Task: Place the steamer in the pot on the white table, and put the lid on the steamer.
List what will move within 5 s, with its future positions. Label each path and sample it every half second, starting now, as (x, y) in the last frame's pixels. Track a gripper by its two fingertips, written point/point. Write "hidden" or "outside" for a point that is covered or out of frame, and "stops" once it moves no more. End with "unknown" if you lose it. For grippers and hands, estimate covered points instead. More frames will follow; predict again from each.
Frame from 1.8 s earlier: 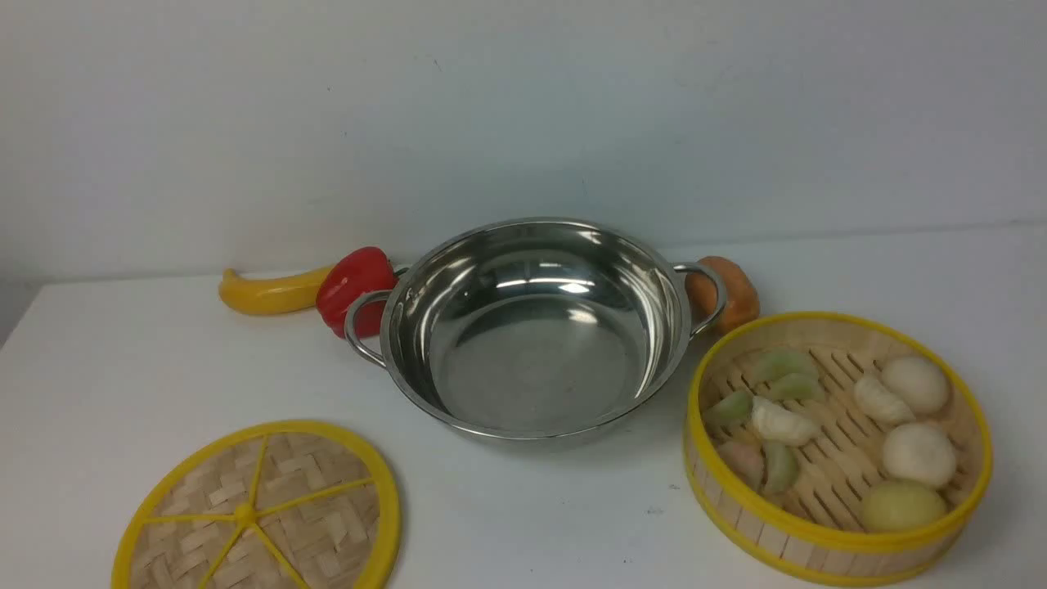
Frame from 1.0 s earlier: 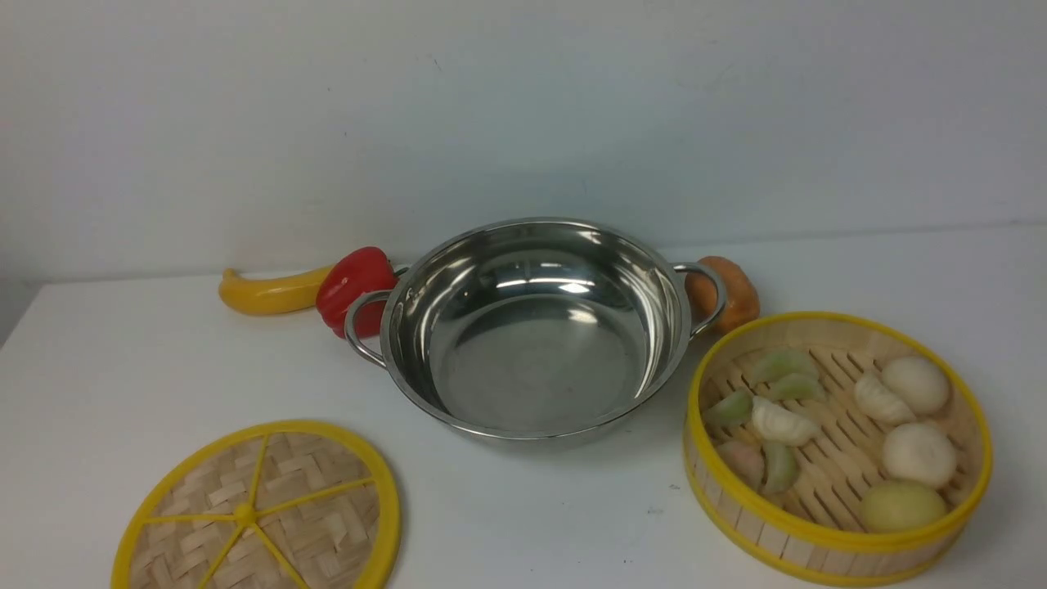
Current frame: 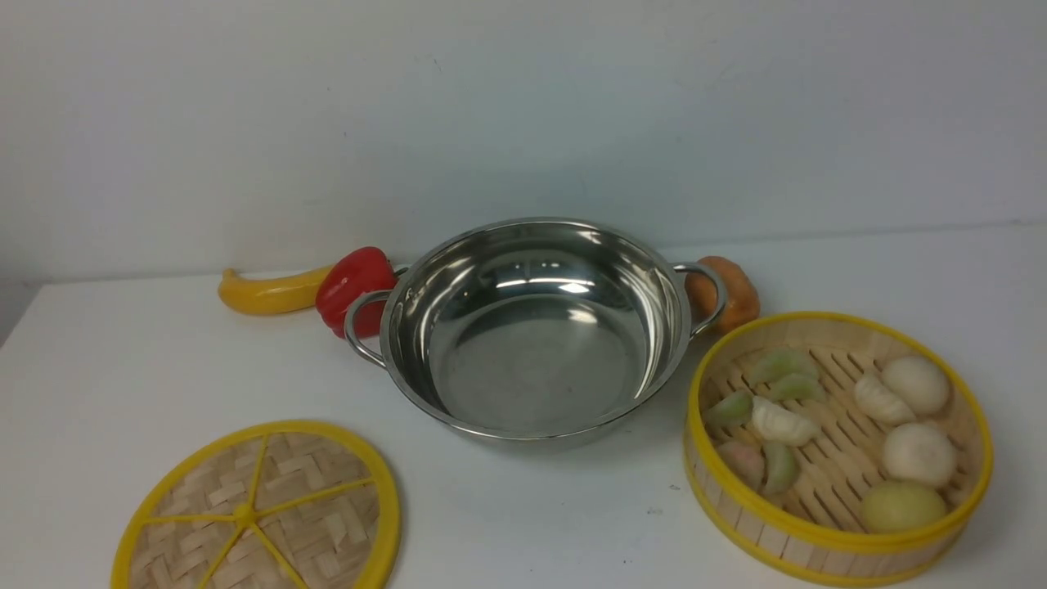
bamboo steamer with dumplings: (838, 447) (838, 447) (838, 447) (838, 447) (849, 453) (882, 446) (810, 311) (674, 310) (538, 309) (535, 319) (532, 327)
robot's left gripper: outside outside (75, 572)/(123, 569) (140, 538)/(182, 537) (145, 523)/(187, 522) (147, 518)/(189, 517) (145, 525)/(186, 524) (147, 534)/(188, 532) (150, 528)/(191, 526) (150, 527)/(191, 525) (181, 510)/(221, 508)
robot's right gripper: outside outside (1016, 397)/outside (983, 414)/(1018, 417) (962, 452)/(981, 453) outside (883, 252)/(891, 251) (620, 218)/(626, 217) (635, 279)/(641, 278) (611, 297)/(633, 292) (593, 202)/(646, 196)

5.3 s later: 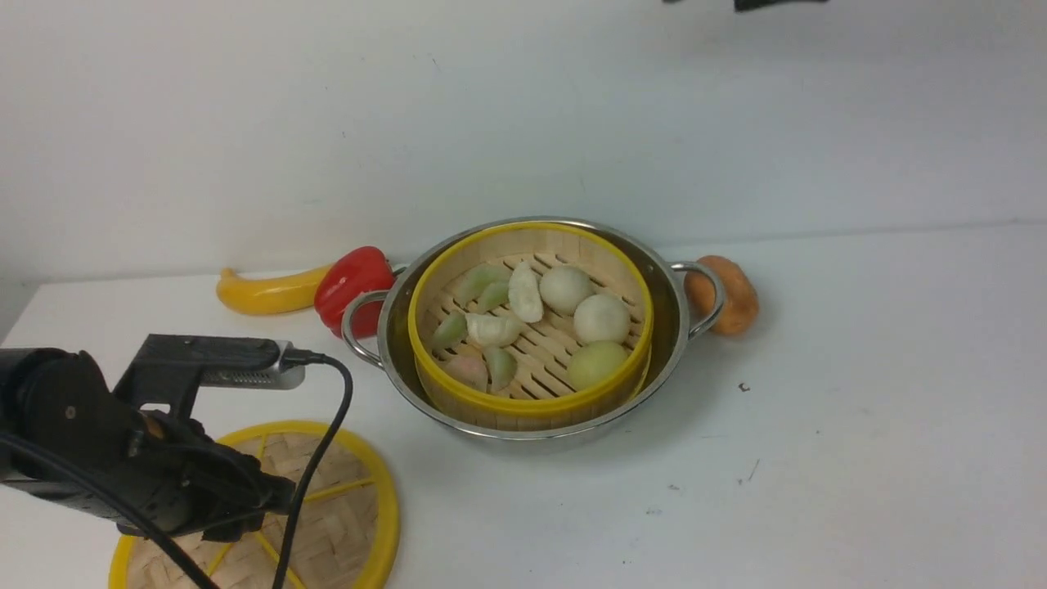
yellow-rimmed woven lid: (255, 520) (239, 520) (318, 340) (515, 299) (543, 291) (515, 306) (527, 312) stops
robot's left gripper: (222, 508)/(268, 505) (252, 508)/(269, 508) (255, 282)/(273, 283) (518, 253)/(533, 260) (549, 253)/(563, 260) (523, 261)/(537, 267) (543, 271)/(557, 276) (539, 267)/(553, 273) (529, 266)/(543, 271) (529, 267)/(544, 273) (477, 181)/(541, 208)
robot's right gripper: outside/(726, 6) outside outside outside outside stops

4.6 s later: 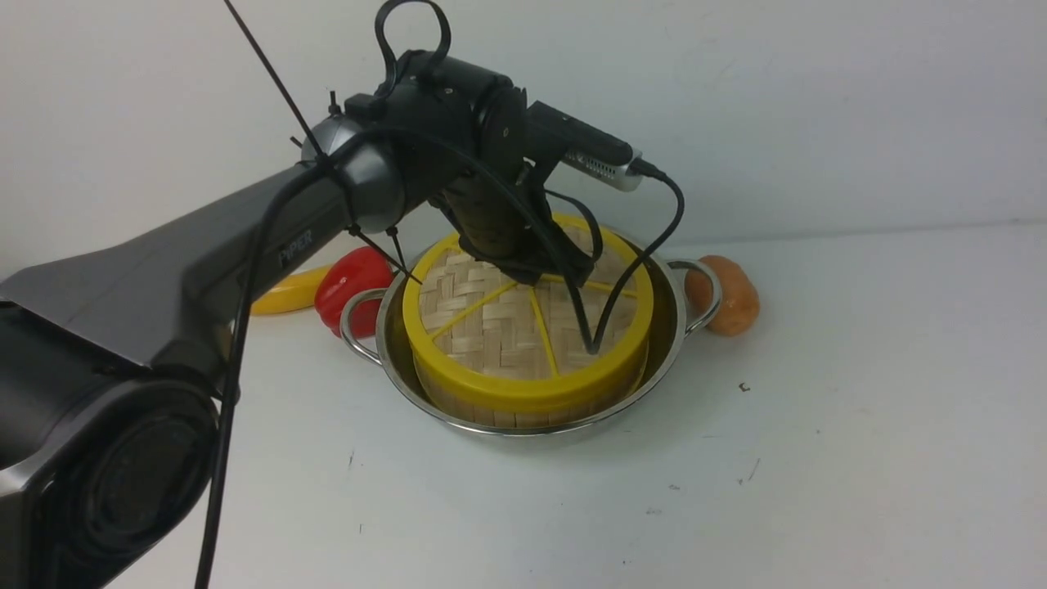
robot's left gripper: (525, 265)/(546, 273) (451, 117)/(510, 139) (225, 105)/(225, 105) (181, 419)/(181, 419) (127, 414)/(140, 416) outside outside stops

